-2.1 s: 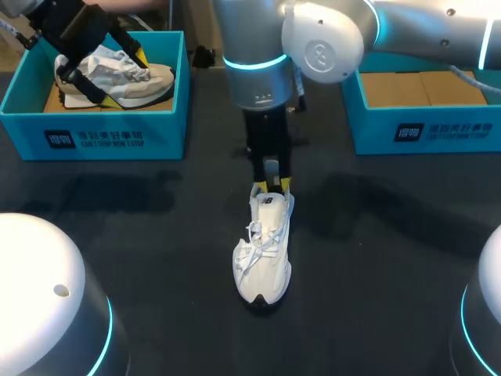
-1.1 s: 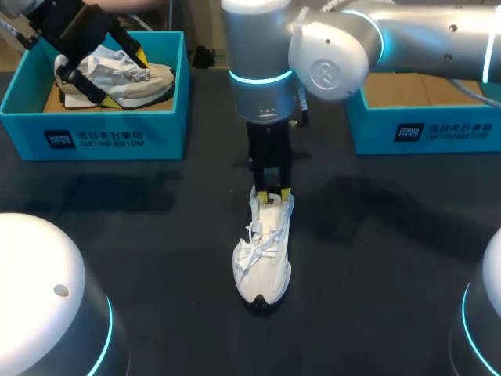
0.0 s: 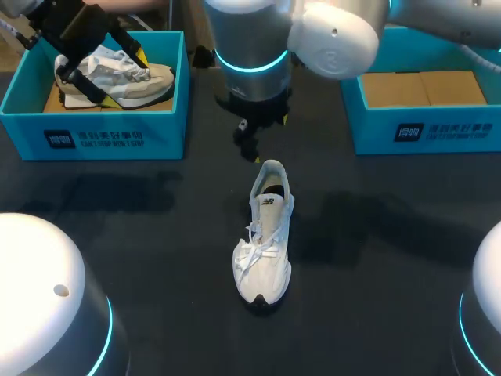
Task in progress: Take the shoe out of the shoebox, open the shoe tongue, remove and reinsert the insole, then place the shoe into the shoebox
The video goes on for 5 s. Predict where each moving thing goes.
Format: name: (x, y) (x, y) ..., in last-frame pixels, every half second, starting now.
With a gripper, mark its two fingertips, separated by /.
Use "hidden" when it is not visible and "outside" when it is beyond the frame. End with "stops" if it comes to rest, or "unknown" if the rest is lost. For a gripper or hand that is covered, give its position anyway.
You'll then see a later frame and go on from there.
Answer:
white sneaker: (265, 236) (265, 236) (265, 236) (265, 235) (269, 225) (281, 199) (292, 173) (296, 163) (298, 157) (330, 137) (382, 109)
robot's right gripper: (257, 159)/(279, 126) (272, 180)/(281, 145) (276, 185)/(283, 152) (277, 182)/(281, 167) (278, 177)/(279, 173) (274, 157)/(275, 152) (282, 113)/(283, 108) (285, 91)/(286, 87) (287, 92)/(287, 87) (309, 74)/(308, 70) (364, 51)/(364, 46)

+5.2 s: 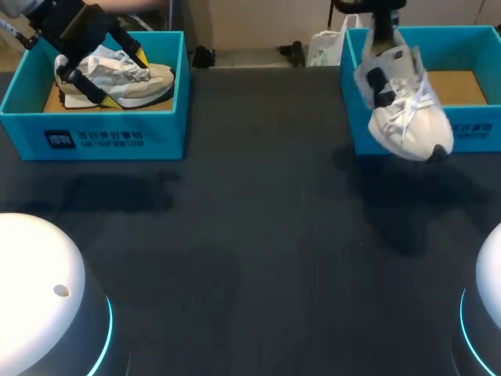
white sneaker: (403, 98) (441, 83) (479, 67) (491, 64) (499, 65) (499, 70) (499, 75) (497, 75) (479, 60) (473, 53) (466, 52)
robot's right gripper: (382, 43)/(382, 38) (430, 28)/(430, 24) (470, 22)/(470, 18) (477, 22)/(477, 18) (483, 22)/(483, 18) outside outside outside outside outside outside

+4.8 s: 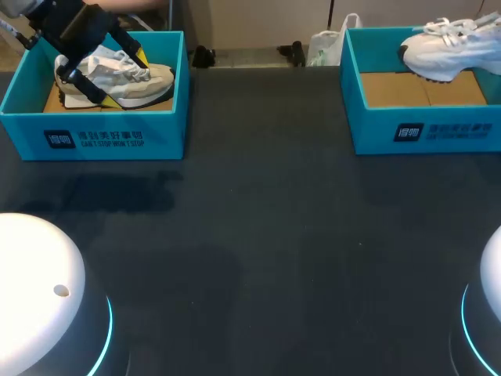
white sneaker: (470, 49) (460, 58) (449, 63) (441, 75) (438, 86) (438, 92) (438, 98) (438, 103) (438, 108) (438, 112) (438, 113)
robot's right gripper: outside outside outside outside outside (499, 88)/outside outside outside (499, 105)/outside (497, 112)/outside (494, 114)/outside

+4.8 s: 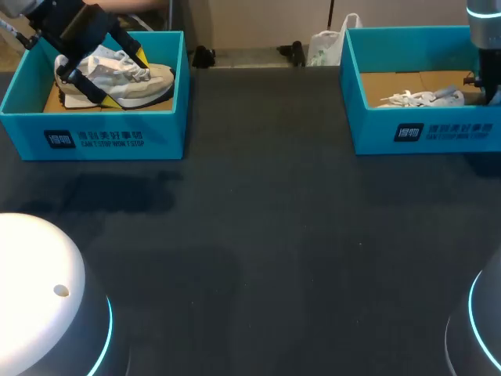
robot's left gripper: (144, 71)/(120, 107) (144, 71)/(120, 107) (144, 71)/(120, 107) (144, 71)/(120, 107) (144, 71)/(120, 107) (144, 71)/(120, 107) (133, 64)/(99, 94) (112, 64)/(72, 79) (118, 61)/(78, 74) (118, 62)/(77, 74) (98, 57)/(59, 66)
robot's right gripper: (497, 114)/outside (490, 113)/outside (490, 106)/outside (480, 92)/outside (474, 77)/outside (468, 83)/outside stops

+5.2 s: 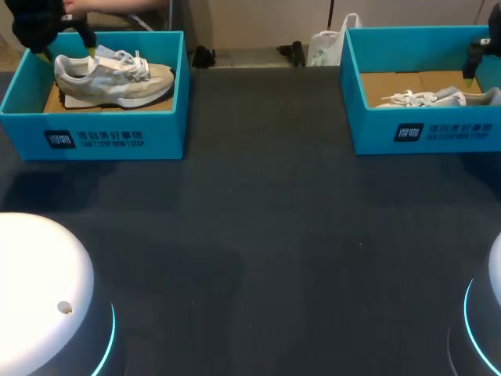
beige and grey sneaker: (113, 81) (113, 81) (113, 81) (113, 81) (113, 81) (113, 81) (113, 81) (113, 81) (113, 79) (102, 59) (88, 34)
robot's left gripper: (91, 56)/(53, 60) (72, 50)/(36, 53) (69, 45)/(34, 46) (75, 51)/(41, 52) (71, 61)/(47, 62) (67, 65)/(50, 65) (67, 71)/(50, 70) (64, 73)/(54, 72) (61, 70)/(57, 70) (48, 51)/(43, 51) (30, 23)/(26, 23)

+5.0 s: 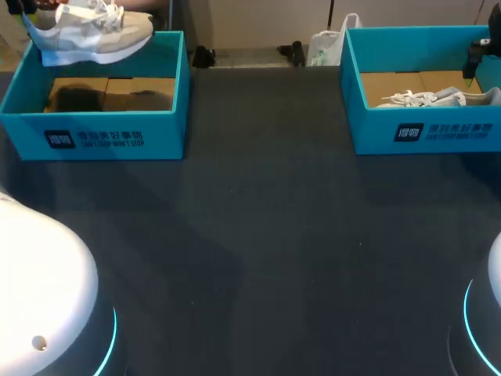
beige and grey sneaker: (88, 34) (85, 29) (81, 24) (84, 18) (97, 28) (111, 52) (129, 82) (163, 117) (197, 152) (217, 174) (220, 176)
robot's left gripper: (30, 23)/(26, 23) (16, 7)/(11, 7) (16, 10)/(11, 10) (18, 6)/(13, 6) (29, 14)/(23, 14) (33, 39)/(27, 39) (49, 72)/(43, 72) (78, 101)/(71, 101) (112, 130)/(105, 129) (133, 148)/(127, 147) (135, 149)/(129, 148)

